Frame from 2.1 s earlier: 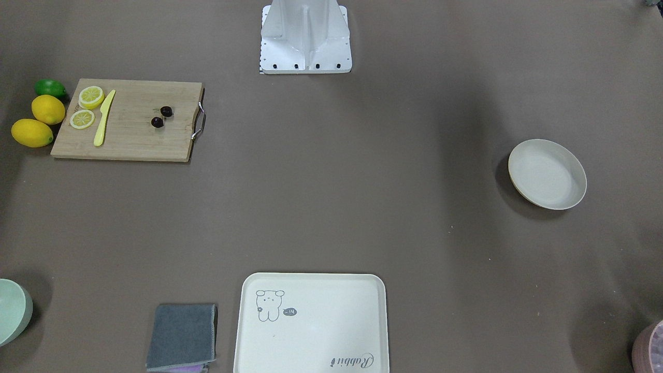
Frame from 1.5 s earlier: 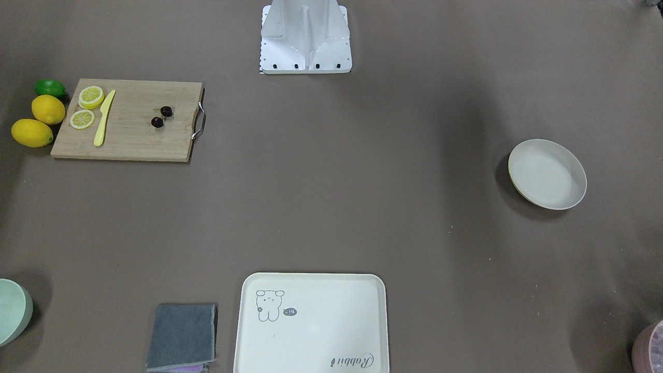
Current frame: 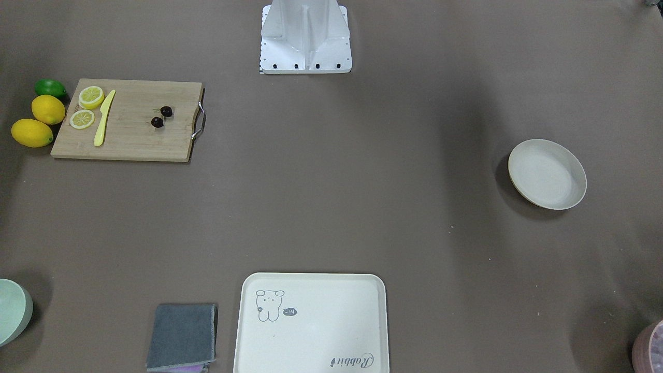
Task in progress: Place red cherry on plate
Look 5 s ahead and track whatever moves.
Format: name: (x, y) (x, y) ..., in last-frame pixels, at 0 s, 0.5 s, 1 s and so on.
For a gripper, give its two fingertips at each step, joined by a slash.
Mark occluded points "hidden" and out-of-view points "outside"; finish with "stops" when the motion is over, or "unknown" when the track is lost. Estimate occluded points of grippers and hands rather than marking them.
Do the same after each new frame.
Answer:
robot's left gripper: outside outside outside outside outside outside (661, 184)/(623, 179) (632, 197)/(598, 191) (613, 193)/(581, 187) (597, 192)/(567, 184) (572, 185)/(569, 184)

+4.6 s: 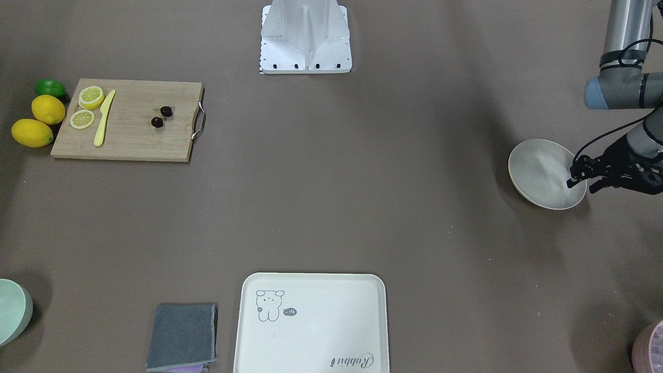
round cream plate: (547, 174) (549, 175) (552, 176) (520, 182) (452, 193) (379, 187) (310, 169) (300, 162) stops
robot's left gripper: (593, 191)/(566, 184) (571, 184)/(568, 183) (578, 182)/(575, 182) (589, 188)/(588, 188) (522, 202)/(521, 202) (403, 187)/(401, 187) (347, 167)/(346, 167) (341, 162)/(336, 162) (386, 184)/(356, 180) (462, 207)/(428, 201) (494, 208)/(460, 201)
robot's right gripper: outside outside outside outside outside outside outside outside outside (58, 131)/(20, 133) (132, 132)/(98, 130)

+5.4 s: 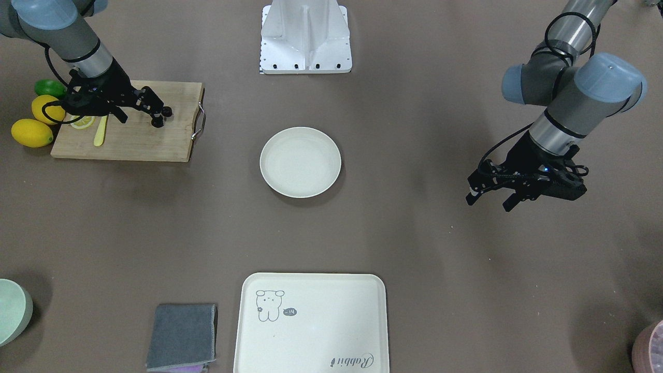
pair of dark red cherries: (162, 116) (162, 116) (162, 116) (172, 119) (195, 124) (221, 131) (251, 141) (281, 150) (297, 155) stops
robot's left gripper: (504, 209)/(470, 203) (510, 210)/(476, 204) (511, 210)/(476, 204) (510, 210)/(476, 204) (524, 212)/(490, 207) (604, 210)/(564, 202) outside/(630, 185) outside/(659, 175) outside outside outside
robot's right gripper: (160, 124)/(127, 123) (168, 126)/(135, 125) (171, 124)/(141, 123) (161, 126)/(154, 125) (179, 131)/(171, 130) (246, 138)/(237, 138) (284, 150)/(276, 150) (304, 159)/(285, 160) (286, 170)/(248, 168) (122, 170)/(74, 168) outside

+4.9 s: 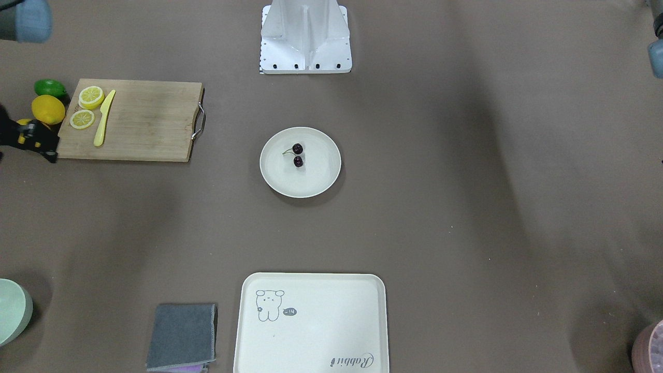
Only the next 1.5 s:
robot's left gripper: outside outside/(661, 157) outside outside

